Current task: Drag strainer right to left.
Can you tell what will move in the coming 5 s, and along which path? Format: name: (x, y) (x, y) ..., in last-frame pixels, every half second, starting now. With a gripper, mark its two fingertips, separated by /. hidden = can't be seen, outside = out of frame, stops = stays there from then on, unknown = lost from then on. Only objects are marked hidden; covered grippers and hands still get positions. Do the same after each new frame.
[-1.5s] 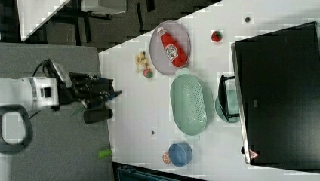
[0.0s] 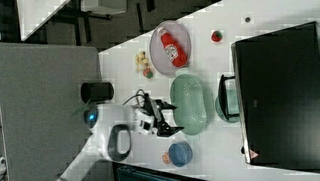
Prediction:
green oval strainer: (190, 104) (191, 104) (189, 104) (186, 104) (178, 105) (166, 108) (159, 108) (152, 108) (143, 108) (135, 109) (135, 110)
black robot gripper: (177, 107)/(184, 127) (184, 99)/(189, 118) (186, 94)/(190, 114) (182, 96)/(185, 115) (175, 99)/(177, 117) (164, 101)/(166, 119) (158, 100)/(160, 118) (152, 100)/(154, 117) (144, 101)/(145, 117) (134, 103)/(135, 119) (128, 104)/(130, 120)

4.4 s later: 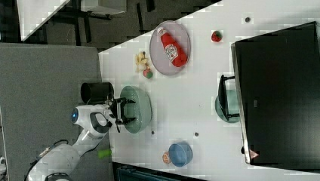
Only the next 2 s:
black robot gripper: (135, 103)/(137, 119) (129, 104)/(131, 120) (122, 104)/(125, 121) (104, 94)/(114, 117) (95, 89)/(109, 115)

